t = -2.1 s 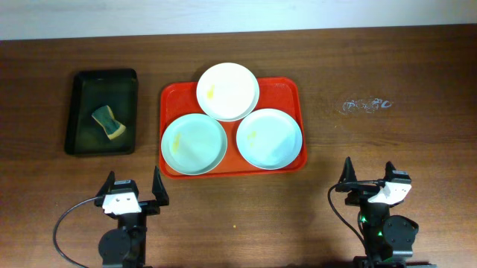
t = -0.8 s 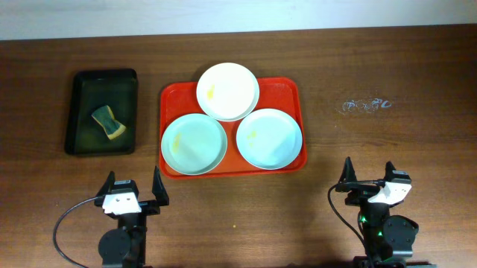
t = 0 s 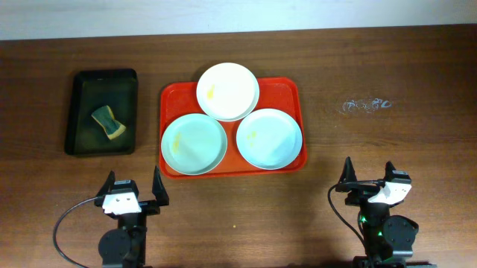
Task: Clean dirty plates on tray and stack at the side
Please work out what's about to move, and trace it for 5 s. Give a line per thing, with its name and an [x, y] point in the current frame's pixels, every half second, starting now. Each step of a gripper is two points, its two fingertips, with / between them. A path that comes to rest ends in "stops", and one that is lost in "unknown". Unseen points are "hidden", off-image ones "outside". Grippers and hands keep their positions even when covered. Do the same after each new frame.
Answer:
green and yellow sponge: [109, 122] [109, 122] [109, 122] [109, 122] [109, 122] [109, 122] [109, 122] [109, 122] [102, 112] [95, 94] [137, 111]
robot's left gripper: [114, 172]/[155, 168] [114, 172]/[155, 168] [114, 172]/[155, 168] [114, 172]/[155, 168] [114, 172]/[155, 168] [145, 159]/[184, 187] [76, 71]/[122, 60] [82, 121]/[112, 102] [112, 125]/[112, 125] [97, 112]/[97, 112] [155, 91]/[155, 91]

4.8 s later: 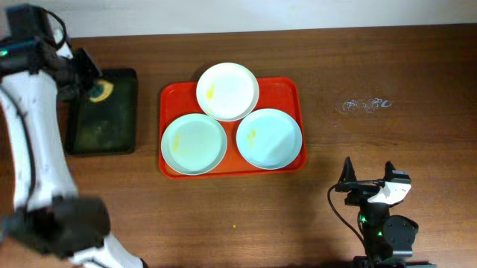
green and yellow sponge: [100, 89] [192, 144] [191, 145] [191, 145] [191, 145] [191, 145] [191, 145] [191, 145] [191, 146] [189, 149] [185, 142]
robot's left gripper: [97, 79]/[97, 79] [194, 137]/[194, 137] [158, 126]/[189, 117] [107, 147]/[146, 132] [108, 147]/[145, 132] [108, 148]/[146, 132] [110, 148]/[148, 132] [140, 137]/[147, 134] [182, 145]/[196, 141] [182, 147]/[190, 145] [160, 141]/[160, 141]
robot's right gripper: [349, 159]/[386, 163] [349, 159]/[386, 163] [349, 159]/[386, 163] [323, 167]/[347, 159] [353, 115]/[392, 113] [225, 134]/[242, 132] [217, 136]/[231, 132] [222, 144]/[230, 141] stops

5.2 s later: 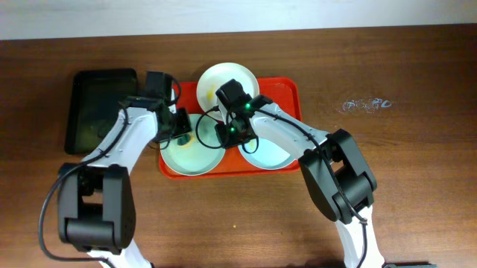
green and yellow sponge: [184, 136] [177, 138] [140, 145] [104, 151] [99, 152] [100, 152] [101, 152] [102, 151] [103, 151] [127, 145] [155, 137]
pale green plate: [193, 144] [192, 144] [197, 125] [202, 106] [240, 90] [324, 78] [346, 83] [352, 91] [357, 100] stops
white plate: [227, 92] [227, 92] [227, 92] [227, 92] [227, 92] [227, 92] [227, 92] [227, 92] [227, 92] [217, 103] [206, 118]
robot's left gripper: [182, 131]/[182, 131] [172, 135]/[172, 135] [156, 151]/[156, 151] [88, 143]/[88, 143] [86, 145]/[86, 145] [87, 145]/[87, 145] [87, 144]/[87, 144] [89, 143]/[89, 143] [92, 144]/[92, 144] [101, 136]/[101, 136] [144, 132]/[144, 132]
robot's right gripper: [222, 144]/[229, 142] [222, 144]/[229, 142] [224, 143]/[227, 142] [225, 100]/[225, 100] [219, 83]/[219, 83] [342, 77]/[342, 77] [373, 99]/[392, 107] [250, 74]/[277, 72] [249, 94]/[260, 92] [239, 114]/[241, 114] [232, 108]/[233, 108]

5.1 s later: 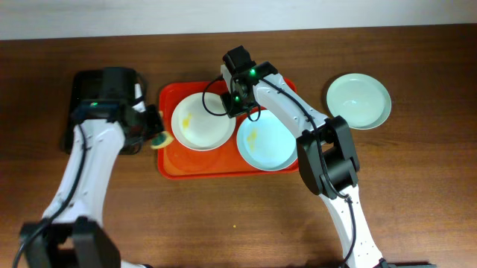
green and yellow sponge: [161, 136] [164, 135] [168, 134] [190, 129] [151, 133] [104, 126] stops
white plate: [203, 121] [197, 125] [191, 129] [192, 133] [200, 130] [217, 79] [288, 79] [346, 83] [357, 97] stops
robot's left gripper: [155, 130]/[155, 130] [192, 123]/[192, 123] [161, 130]/[161, 130] [183, 127]/[183, 127] [143, 126]/[143, 126] [90, 118]/[90, 118] stops
robot's right gripper: [232, 111]/[232, 111] [226, 117]/[226, 117] [221, 124]/[221, 124] [221, 125]/[222, 124] [231, 119]/[231, 119] [229, 61]/[229, 61] [268, 61]/[268, 61] [385, 101]/[385, 102] [381, 76]/[399, 86] [283, 115]/[308, 112] [290, 126]/[314, 126]

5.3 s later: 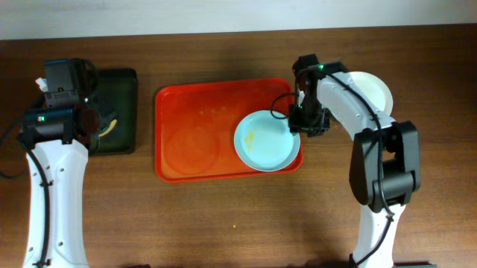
green and yellow sponge: [107, 124] [107, 125] [108, 125] [109, 119] [110, 103] [108, 117] [136, 103] [199, 143] [196, 138] [183, 153] [204, 130]
light blue plate: [267, 141] [259, 141] [250, 141] [238, 142] [211, 143] [207, 143] [206, 144] [204, 147] stops
robot's left gripper: [93, 117]/[93, 117] [93, 117]/[93, 117] [94, 116]/[94, 116] [95, 116]/[95, 116] [99, 95]/[99, 95] [98, 121]/[98, 121] [144, 107]/[144, 107] [199, 141]/[199, 141] [175, 126]/[175, 126] [175, 150]/[175, 150] [202, 126]/[202, 126]
robot's right gripper: [294, 135]/[308, 136] [297, 144]/[302, 144] [273, 142]/[291, 141] [270, 141]/[279, 141] [240, 139]/[240, 139] [238, 138]/[238, 138] [235, 139]/[235, 139] stops

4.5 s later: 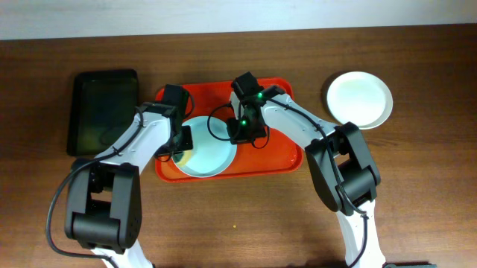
green and yellow sponge: [183, 153] [204, 130] [171, 138] [145, 131] [119, 124] [113, 122] stops
light blue plate: [203, 147] [203, 147] [202, 147] [209, 146] [216, 145] [220, 115] [231, 90] [267, 105] [361, 96] [365, 102] [363, 102]
robot's left gripper: [175, 150]/[175, 150] [202, 126]/[202, 126] [162, 131]/[162, 131] [102, 113]/[102, 113] [75, 118]/[103, 93] [67, 103]/[95, 76] stops
robot's right gripper: [235, 142]/[235, 142] [234, 143]/[235, 143] [234, 143]/[234, 143] [234, 143]/[234, 143] [240, 142]/[241, 142] [233, 84]/[233, 84] [235, 84]/[235, 84] [292, 81]/[293, 81] [399, 105]/[403, 107] [401, 80]/[433, 97] [397, 120]/[397, 120]

